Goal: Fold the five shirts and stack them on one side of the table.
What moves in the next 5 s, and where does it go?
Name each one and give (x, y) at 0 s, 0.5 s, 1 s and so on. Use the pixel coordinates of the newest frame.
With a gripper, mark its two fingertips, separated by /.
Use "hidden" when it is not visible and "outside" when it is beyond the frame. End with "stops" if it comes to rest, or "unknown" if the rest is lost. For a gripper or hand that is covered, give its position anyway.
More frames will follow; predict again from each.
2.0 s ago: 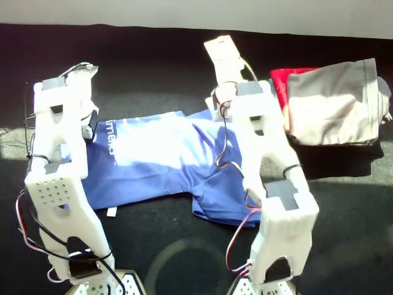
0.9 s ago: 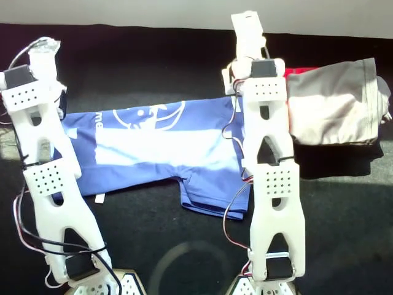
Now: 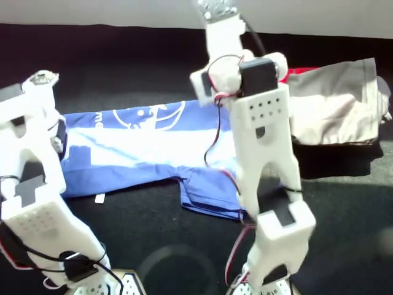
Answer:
blue T-shirt with white print: (156, 149) (156, 149) (156, 149) (153, 147) (150, 144) (148, 139) (147, 137) (147, 137) (147, 137) (146, 137) (98, 148)
left gripper: (55, 156)/(61, 155) (63, 167)/(68, 167) (63, 167)/(68, 167) (63, 167)/(68, 167) (63, 167)/(68, 167) (63, 167)/(68, 167) (60, 166)/(66, 166) (40, 162)/(61, 157) (44, 161)/(70, 162) (56, 157)/(61, 155) (0, 156)/(4, 155)
right gripper: (212, 107)/(224, 104) (200, 200)/(215, 193) (207, 216)/(217, 207) (204, 184)/(212, 178) (201, 153)/(207, 149) (203, 127)/(208, 124) (211, 112)/(219, 109) (218, 106)/(228, 103) (218, 106)/(228, 103) (225, 94)/(235, 92) (223, 111)/(233, 108)

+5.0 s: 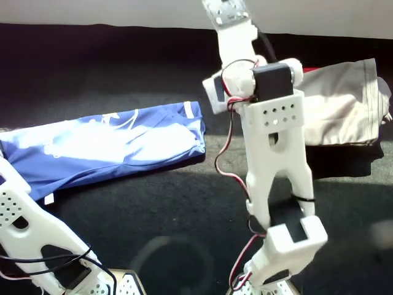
blue T-shirt with white print: (98, 148) (120, 145) (141, 142) (154, 141) (154, 141) (154, 141) (154, 140) (155, 139) (156, 142) (158, 146) (158, 146)
left gripper: (0, 156)/(4, 155) (72, 147)/(77, 147) (145, 137)/(149, 138) (179, 131)/(184, 133) (157, 129)/(162, 130) (147, 130)/(153, 132) (162, 119)/(167, 120) (165, 113)/(171, 115) (166, 139)/(171, 141) (181, 153)/(186, 155) (183, 126)/(189, 127)
right gripper: (223, 111)/(233, 108) (240, 157)/(248, 155) (257, 202)/(264, 201) (267, 229)/(273, 228) stops

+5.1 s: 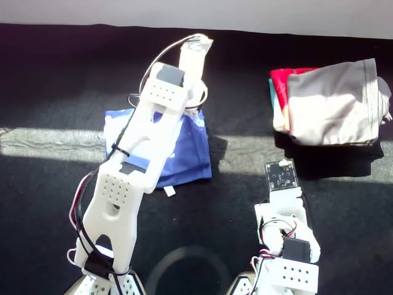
blue T-shirt with white print: (158, 146) (158, 146) (158, 143) (158, 143) (158, 143) (157, 141) (187, 123) (252, 93) (297, 87) (323, 96) (329, 101)
left gripper: (184, 120)/(189, 122) (183, 114)/(190, 115) (155, 102)/(166, 103) (75, 124)/(83, 124) (39, 138)/(45, 136) (28, 143)/(34, 141) (25, 144)/(31, 143) (25, 144)/(31, 143) (25, 144)/(31, 143) (25, 144)/(31, 143) (40, 158)/(47, 156)
right gripper: (268, 227)/(274, 226) (270, 225)/(276, 225) (268, 195)/(277, 194) (199, 144)/(217, 143) (180, 132)/(199, 131) (182, 128)/(192, 128) (206, 107)/(212, 106) (263, 81)/(269, 80) (311, 80)/(317, 80) (345, 93)/(350, 94) (355, 93)/(363, 96)

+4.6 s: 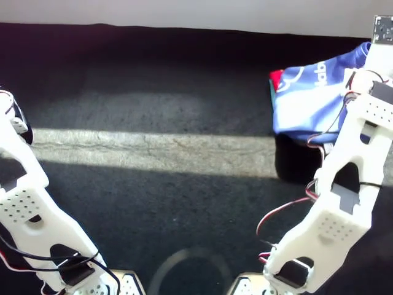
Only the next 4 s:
left gripper: (25, 144)/(31, 143) (44, 161)/(51, 160) (63, 178)/(70, 177) (81, 206)/(88, 205) (93, 222)/(99, 222) (99, 229)/(106, 228) (109, 233)/(115, 233) (113, 234)/(119, 235) (113, 234)/(119, 235)
right gripper: (351, 95)/(357, 97) (357, 93)/(365, 96) (362, 90)/(373, 94) (317, 154)/(327, 155) (278, 208)/(286, 208) (268, 226)/(274, 226) (263, 232)/(270, 232) stops

